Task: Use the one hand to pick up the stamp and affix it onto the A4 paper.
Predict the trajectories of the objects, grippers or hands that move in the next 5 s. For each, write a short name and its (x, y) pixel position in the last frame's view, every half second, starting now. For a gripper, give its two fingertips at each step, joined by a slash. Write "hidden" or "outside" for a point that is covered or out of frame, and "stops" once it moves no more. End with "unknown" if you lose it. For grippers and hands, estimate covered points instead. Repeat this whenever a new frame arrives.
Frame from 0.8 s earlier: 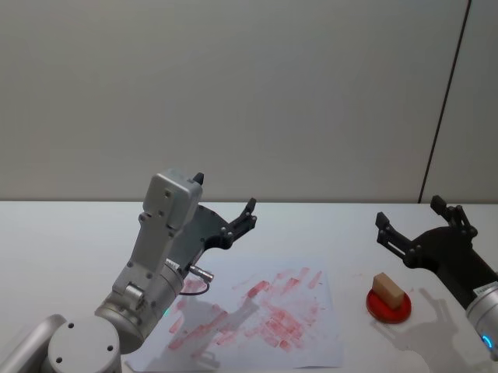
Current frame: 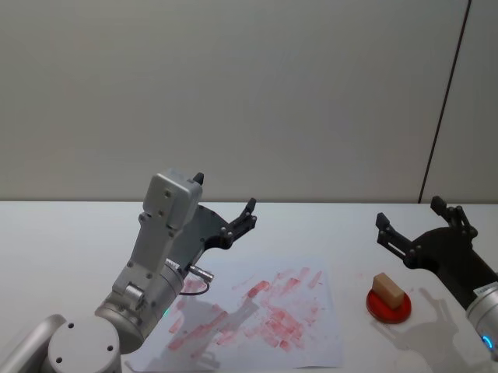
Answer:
wooden block stamp: (388, 291) (388, 291) (388, 291) (388, 291) (388, 291) (387, 290) (385, 286) (368, 263) (337, 263) (327, 276) (316, 290)
robot's right gripper: (382, 220)/(433, 203) (383, 241)/(431, 222) (382, 267)/(426, 246) (380, 285)/(421, 263) (378, 292)/(414, 273) (380, 291)/(398, 282) (381, 287)/(389, 282) (364, 265)/(373, 259) (334, 264)/(343, 258) (316, 279)/(324, 273) (311, 293)/(319, 288)

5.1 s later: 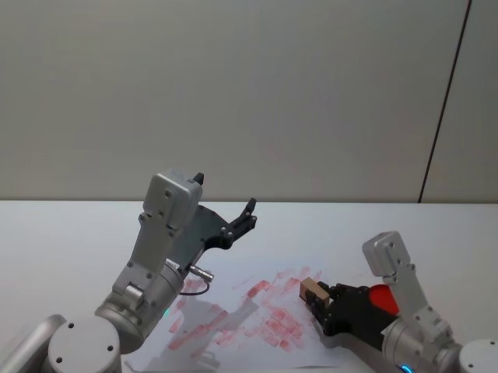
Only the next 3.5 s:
wooden block stamp: (314, 293) (313, 295) (315, 295) (330, 248) (354, 256) (378, 264) (390, 279) (394, 289)
robot's right gripper: (310, 295)/(318, 289) (309, 299)/(317, 292) (311, 298)/(319, 292) (326, 251)/(335, 245) (357, 243)/(366, 238) (375, 266)/(383, 261) (386, 281)/(395, 275) (389, 288)/(399, 282)

